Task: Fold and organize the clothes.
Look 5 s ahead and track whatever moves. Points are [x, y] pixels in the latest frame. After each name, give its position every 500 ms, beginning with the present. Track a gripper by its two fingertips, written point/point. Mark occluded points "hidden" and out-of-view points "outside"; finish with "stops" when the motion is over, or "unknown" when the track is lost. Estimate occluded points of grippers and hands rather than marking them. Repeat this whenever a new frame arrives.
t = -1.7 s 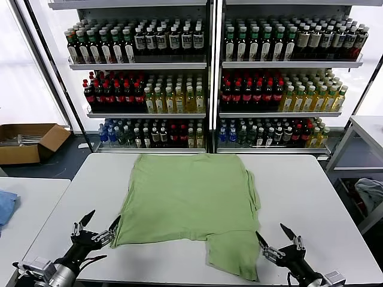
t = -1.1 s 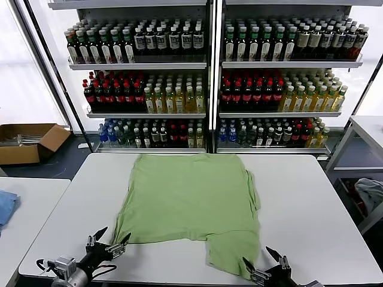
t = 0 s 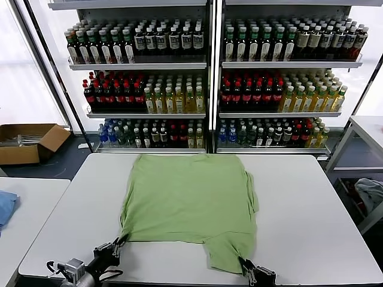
green polo shirt: [192, 203] [191, 200] [190, 197] [190, 194] [189, 192] [189, 191] [189, 191] [189, 191] [189, 192] [190, 194] [190, 196]
robot's left gripper: [125, 236]/[126, 236] [121, 231]/[123, 231] [123, 221]/[124, 222] [122, 205]/[124, 206] [121, 194]/[129, 196] [113, 198]/[132, 203] [115, 205]/[134, 209] [123, 209]/[130, 210] [124, 212]/[125, 213] [128, 216]/[129, 216] [130, 218]/[131, 219]
robot's right gripper: [242, 254]/[241, 255] [243, 255]/[241, 256] [246, 227]/[245, 228] [248, 198]/[246, 198] [241, 186]/[238, 186] [259, 192]/[243, 195] [257, 210]/[239, 214] [251, 215]/[246, 216] [250, 223]/[248, 224] [254, 222]/[246, 224] [259, 223]/[241, 228]

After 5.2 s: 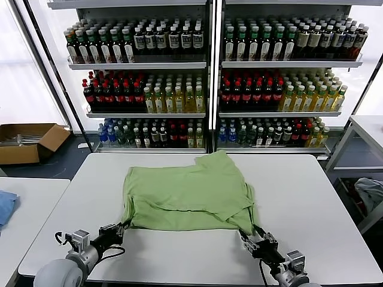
green polo shirt: [190, 197] [190, 203] [190, 208] [189, 213] [188, 215] stops
robot's left gripper: [129, 219]/[131, 220] [126, 221]/[127, 222] [120, 230]/[121, 231] [106, 231]/[116, 234] [96, 214]/[118, 222] [86, 187]/[107, 195] [91, 178]/[110, 185] [109, 176]/[127, 182] [121, 175]/[138, 182] [127, 178]/[140, 183] [133, 182]/[136, 183]
robot's right gripper: [254, 226]/[242, 230] [250, 232]/[249, 232] [256, 246]/[255, 246] [268, 242]/[255, 246] [272, 202]/[252, 208] [261, 172]/[244, 179] [252, 165]/[236, 172] [246, 161]/[230, 167] [241, 166]/[226, 170] [232, 169]/[225, 171] [228, 169]/[227, 169]

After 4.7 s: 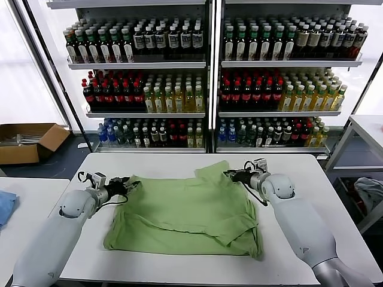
green polo shirt: [186, 214] [185, 214] [184, 213] [184, 213] [184, 213] [183, 213] [182, 212] [181, 218] [182, 225] stops
robot's left gripper: [129, 180]/[138, 184] [135, 182]/[136, 183] [138, 183]/[139, 183] [137, 184]/[138, 184] [137, 183]/[138, 184] [134, 179]/[135, 179] [128, 176]/[129, 177] [122, 186]/[123, 186] [122, 209]/[123, 209] [113, 213]/[124, 219] [103, 209]/[126, 215]
robot's right gripper: [230, 171]/[226, 172] [227, 167]/[226, 168] [229, 164]/[220, 167] [228, 165]/[215, 169] [223, 167]/[219, 168] [223, 161]/[222, 161] [230, 162]/[229, 162] [242, 180]/[241, 180] [245, 208]/[244, 208] [261, 201]/[252, 203] [312, 191]/[290, 193]

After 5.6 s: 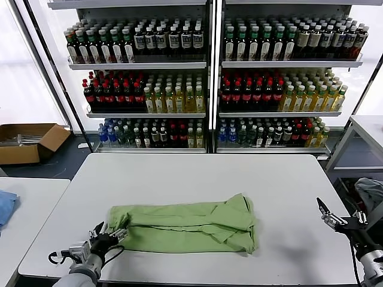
green polo shirt: [183, 227] [182, 227] [181, 227] [172, 224] [160, 220] [159, 219] [169, 221] [173, 222] stops
robot's left gripper: [103, 222]/[127, 220] [114, 228]/[127, 226] [120, 224]/[121, 224] [102, 212]/[104, 212] [80, 194]/[82, 194] [113, 187]/[115, 187] [152, 195]/[154, 195] [186, 210]/[188, 210] [192, 209]/[206, 206] [139, 203]/[161, 200] [121, 209]/[143, 207]
robot's right gripper: [347, 200]/[322, 200] [355, 203]/[330, 202] [351, 200]/[327, 199] [351, 200]/[327, 198] [348, 198]/[324, 196] [349, 196]/[324, 195] [347, 197]/[323, 196] [345, 198]/[321, 197] [342, 197]/[318, 197] [334, 201]/[311, 201] [332, 201]/[309, 201]

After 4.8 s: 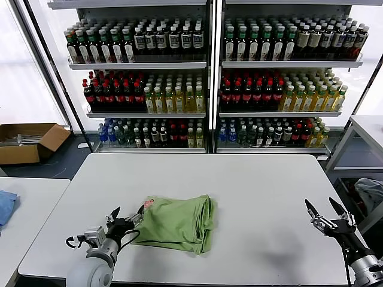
green polo shirt: [175, 223] [175, 223] [175, 223] [177, 223] [160, 221] [117, 215] [83, 206] [85, 203] [116, 206] [150, 212] [170, 215]
robot's left gripper: [121, 207]/[143, 205] [123, 212]/[144, 210] [131, 214]/[152, 211] [142, 215]/[153, 214] [143, 215]/[145, 215] [84, 204]/[86, 203] [42, 183]/[45, 183] [71, 183]/[74, 183] [145, 197]/[147, 197] [188, 203]/[190, 203] [192, 195]/[205, 193]
robot's right gripper: [332, 201]/[309, 201] [331, 202]/[308, 203] [330, 203]/[307, 203] [333, 203]/[310, 203] [336, 202]/[312, 202] [332, 200]/[310, 199] [335, 200]/[312, 199] [333, 199]/[310, 199] [337, 201]/[313, 200] [332, 200]/[308, 200] [295, 196]/[273, 198]

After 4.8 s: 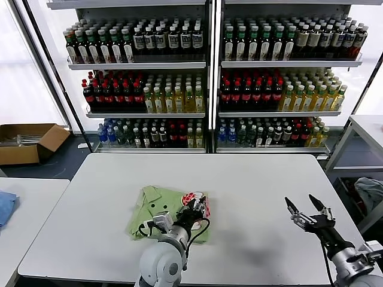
green polo shirt: [170, 215] [170, 215] [170, 215] [172, 215] [184, 215] [207, 216] [221, 217] [227, 218] stops
robot's left gripper: [195, 201]/[203, 200] [165, 184]/[186, 181] [138, 182]/[162, 178] [136, 185]/[160, 180] [139, 187]/[164, 183] [137, 189]/[162, 187] [132, 192]/[156, 194] [130, 192]/[154, 195] [130, 191]/[154, 195] [129, 194]/[154, 198] [125, 195]/[149, 199]
robot's right gripper: [314, 197]/[291, 199] [257, 201]/[237, 205] [221, 217]/[202, 223] [208, 218]/[199, 221] [217, 214]/[216, 215] [240, 214]/[239, 214] [258, 218]/[257, 219] [270, 215]/[262, 217] [283, 206]/[262, 211] [288, 203]/[267, 208] [290, 207]/[268, 211]

